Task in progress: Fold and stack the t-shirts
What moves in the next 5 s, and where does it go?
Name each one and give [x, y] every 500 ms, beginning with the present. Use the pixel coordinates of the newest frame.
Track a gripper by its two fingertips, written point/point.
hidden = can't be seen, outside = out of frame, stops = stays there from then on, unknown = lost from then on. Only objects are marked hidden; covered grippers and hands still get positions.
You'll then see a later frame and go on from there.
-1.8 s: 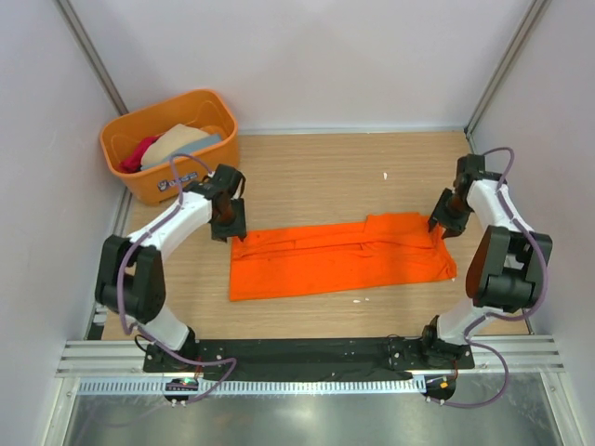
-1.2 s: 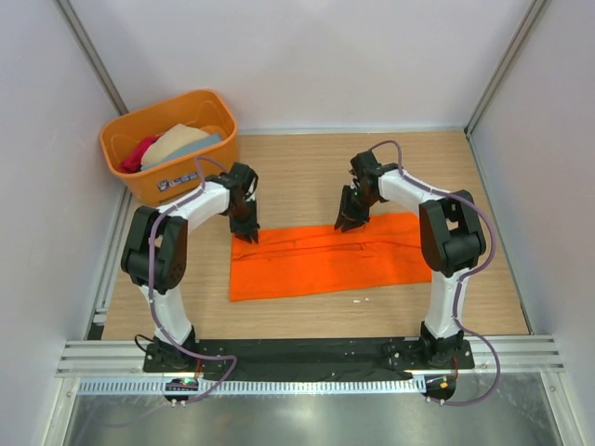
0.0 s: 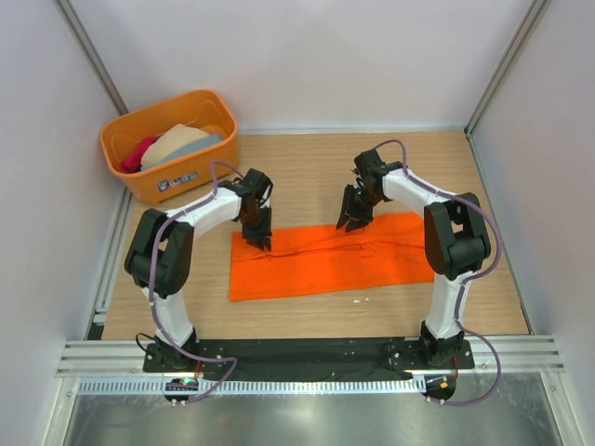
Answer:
robot's left gripper: [266, 249]/[270, 248] [268, 252]/[272, 252] [270, 248]/[275, 248] [271, 248]/[275, 248] [270, 255]/[275, 254] [283, 248]/[291, 248] [284, 250]/[292, 250] [285, 251]/[293, 251] [285, 252]/[293, 251] [284, 255]/[293, 255] [292, 255]/[308, 254]
robot's right gripper: [338, 228]/[346, 230] [356, 217]/[373, 223] [365, 214]/[375, 216] [378, 218]/[378, 218] [389, 254]/[403, 263] [417, 207]/[429, 212] [413, 206]/[421, 209] [412, 209]/[420, 212] [415, 211]/[417, 211] [425, 214]/[425, 214] [426, 248]/[426, 248]

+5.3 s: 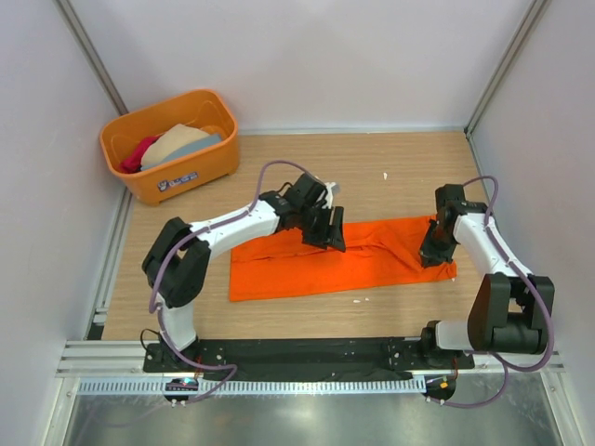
robot's left gripper: [328, 248]/[344, 249] [337, 251]/[354, 251] [337, 252]/[352, 251] [336, 251]/[350, 250] [366, 260]/[377, 257] [366, 269]/[376, 265] [366, 269]/[377, 264] [366, 269]/[378, 263] [372, 267]/[373, 266] [369, 270]/[370, 269] [355, 270]/[364, 268]
robot's right gripper: [425, 265]/[425, 265] [414, 273]/[426, 279] [390, 239]/[403, 247] [366, 253]/[379, 259] [411, 263]/[422, 273] [411, 282]/[420, 292] [413, 284]/[416, 287] [417, 284]/[417, 284] [421, 277]/[421, 277] [426, 248]/[426, 248] [425, 239]/[425, 239]

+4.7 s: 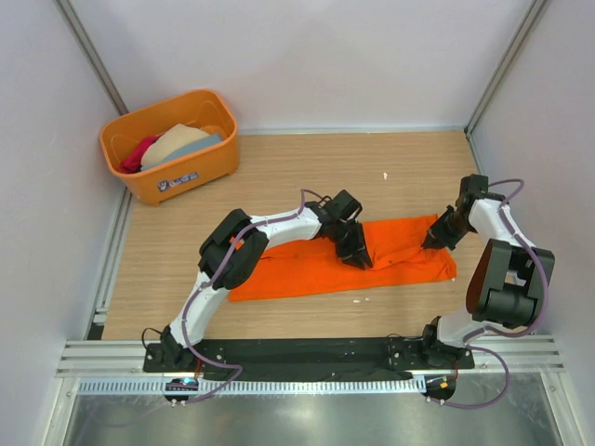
robot's left gripper: [366, 268]/[372, 266] [358, 264]/[364, 264] [374, 269]/[381, 268] [376, 271]/[384, 268] [376, 271]/[381, 269] [377, 259]/[385, 262] [372, 271]/[378, 279] [381, 264]/[385, 270] [380, 263]/[384, 269] [382, 265]/[382, 265] [382, 268]/[382, 268]

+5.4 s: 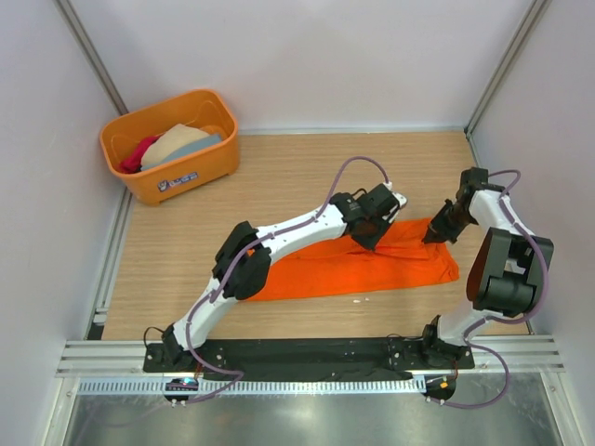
robot's left gripper: [372, 248]/[372, 248] [376, 255]/[376, 255] [370, 247]/[371, 247] [357, 236]/[367, 239] [352, 228]/[367, 232] [377, 236]/[385, 238] [372, 244]/[381, 245] [367, 246]/[374, 247] [368, 241]/[378, 243] [367, 241]/[377, 243] [364, 237]/[374, 239]
robot's right gripper: [425, 241]/[425, 241] [422, 230]/[422, 230] [418, 222]/[418, 223] [416, 215]/[424, 222] [423, 223]/[432, 230] [420, 232]/[420, 232] [419, 245]/[419, 245] [420, 251]/[421, 252] [422, 240]/[430, 246] [420, 243]/[429, 248] [421, 250]/[425, 253]

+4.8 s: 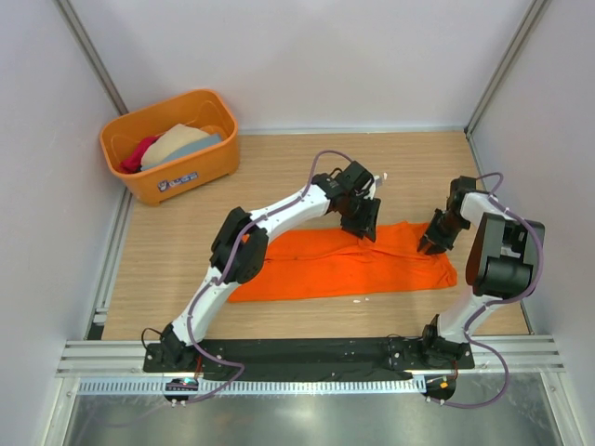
orange t-shirt: [342, 261] [341, 262] [341, 263] [340, 264] [338, 258] [334, 233] [334, 215] [340, 222] [347, 229] [341, 228] [332, 224]
robot's left gripper: [365, 238]/[375, 240] [362, 240]/[372, 241] [360, 242]/[370, 243] [339, 232]/[353, 236] [288, 243]/[306, 248] [277, 234]/[297, 238] [286, 240]/[306, 247] [302, 269]/[320, 272] [335, 268]/[354, 271] [261, 221]/[280, 213] [266, 271]/[281, 264]
robot's right gripper: [420, 250]/[425, 254] [426, 253]/[426, 253] [427, 267]/[428, 267] [421, 250]/[436, 262] [393, 253]/[408, 274] [380, 187]/[401, 197] [374, 166]/[401, 174] [380, 166]/[410, 174] [356, 176]/[383, 179] [327, 167]/[352, 167] [315, 158]/[342, 160]

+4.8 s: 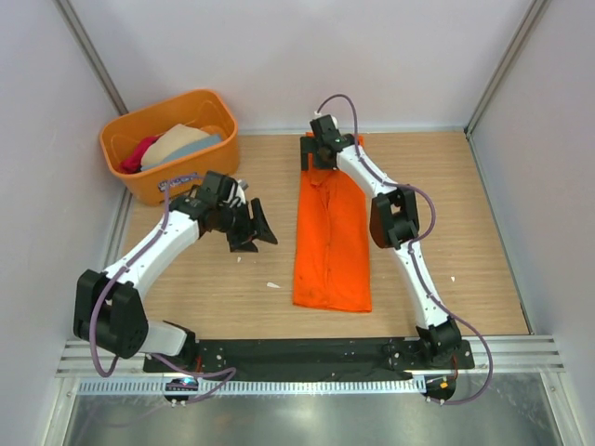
orange t-shirt: [332, 224] [332, 224] [332, 224] [332, 224] [332, 224] [330, 227] [331, 203] [331, 195] stops
robot's left gripper: [260, 249]/[277, 241] [276, 283]/[287, 277] [282, 301]/[295, 292] [293, 305]/[303, 297] [297, 304]/[297, 304] [298, 296]/[298, 296] [308, 201]/[308, 201] [301, 204]/[301, 204] [298, 205]/[303, 199] [301, 201]/[307, 198] [317, 223]/[322, 221]
robot's right gripper: [308, 168]/[334, 166] [352, 179]/[376, 184] [366, 294]/[380, 302] [362, 299]/[372, 306] [363, 308]/[364, 308] [366, 293]/[366, 294] [364, 201]/[364, 201] [360, 203]/[360, 203] [360, 198]/[362, 200] [355, 203]/[363, 206] [341, 214]/[347, 216]

